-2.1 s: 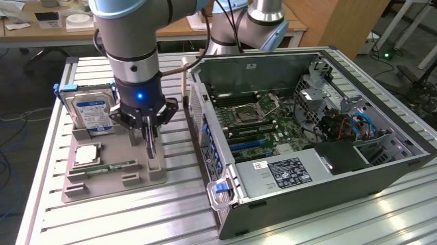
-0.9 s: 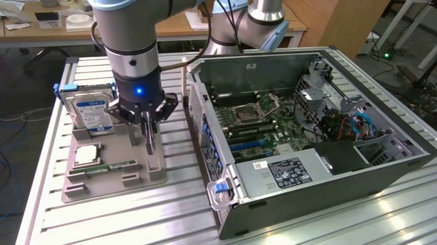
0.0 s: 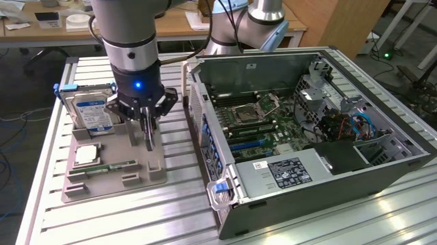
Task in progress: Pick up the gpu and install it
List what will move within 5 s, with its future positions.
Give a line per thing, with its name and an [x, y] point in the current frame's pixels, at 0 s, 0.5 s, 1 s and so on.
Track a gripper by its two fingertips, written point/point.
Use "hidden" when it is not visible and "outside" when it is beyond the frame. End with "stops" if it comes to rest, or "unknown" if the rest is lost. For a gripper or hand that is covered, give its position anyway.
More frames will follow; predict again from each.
black graphics card: [148, 125] [148, 123] [147, 121] [147, 119] [147, 117] [146, 114] [146, 112] [146, 109] [145, 106] [145, 104] [144, 101]
gripper: [153, 127]/[144, 128] [153, 124]/[144, 126] [153, 122]/[144, 123] [152, 121]/[143, 122] [152, 119]/[143, 120] [152, 116]/[143, 117] [151, 114]/[142, 115] [151, 111]/[142, 112] [151, 109]/[141, 110] [150, 106]/[141, 107] [150, 104]/[140, 105]

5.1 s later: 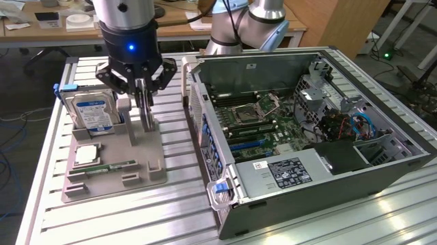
black graphics card: [144, 100] [144, 97] [143, 94] [142, 91] [142, 87] [141, 84] [141, 81] [141, 78] [140, 75] [140, 73] [139, 71]
gripper: [150, 103]/[140, 104] [149, 100]/[140, 101] [149, 97]/[139, 98] [148, 95]/[138, 96] [148, 92]/[138, 93] [147, 88]/[137, 89] [147, 85]/[137, 86] [147, 82]/[136, 83] [146, 79]/[136, 80] [146, 77]/[135, 78] [146, 74]/[135, 75]

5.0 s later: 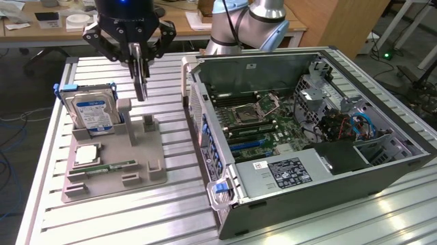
black graphics card: [139, 71] [139, 68] [139, 66] [138, 63] [138, 60] [138, 57] stops
gripper: [146, 74]/[135, 75] [145, 71]/[134, 72] [145, 69]/[134, 70] [144, 66]/[134, 67] [144, 63]/[133, 64] [144, 60]/[133, 61] [143, 56]/[132, 57] [143, 53]/[131, 54] [143, 54]/[131, 55] [143, 58]/[132, 58] [143, 60]/[132, 61]

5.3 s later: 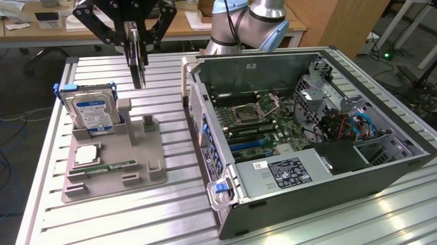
black graphics card: [137, 55] [137, 56] [137, 56] [138, 56] [142, 56] [147, 56] [151, 55] [155, 55] [158, 55] [161, 55] [164, 54]
gripper: [144, 62]/[132, 63] [144, 64]/[132, 65] [144, 64]/[132, 65] [145, 64]/[133, 65] [149, 64]/[137, 64] [153, 63]/[142, 64] [157, 63]/[145, 64] [160, 63]/[149, 64] [163, 63]/[151, 64] [165, 63]/[154, 63] [168, 62]/[157, 63]

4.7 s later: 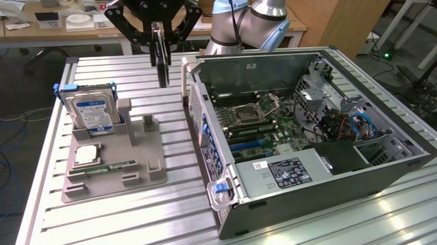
black graphics card: [162, 54] [165, 54] [167, 54] [170, 54] [172, 54] [175, 54] [178, 54] [182, 53] [185, 53] [188, 53] [193, 53]
gripper: [166, 63]/[155, 63] [169, 62]/[158, 63] [171, 62]/[160, 63] [173, 62]/[162, 63] [176, 62]/[165, 63] [178, 62]/[167, 62] [181, 62]/[170, 62] [184, 61]/[174, 62] [188, 61]/[177, 62] [190, 61]/[180, 62] [194, 61]/[183, 61]

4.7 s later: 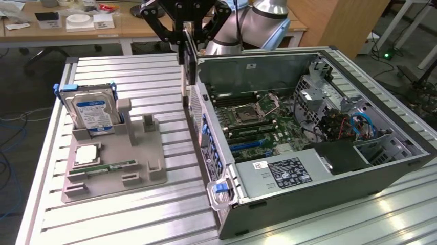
black graphics card: [190, 53] [195, 53] [200, 52] [207, 52] [209, 52] [209, 52] [211, 52] [216, 52] [221, 52] [226, 52] [230, 52]
gripper: [192, 61]/[181, 61] [196, 61]/[185, 61] [200, 60]/[190, 61] [207, 60]/[197, 60] [209, 60]/[199, 60] [210, 60]/[199, 60] [211, 60]/[200, 60] [214, 59]/[204, 60] [219, 59]/[209, 60] [224, 59]/[214, 59] [229, 58]/[219, 59]

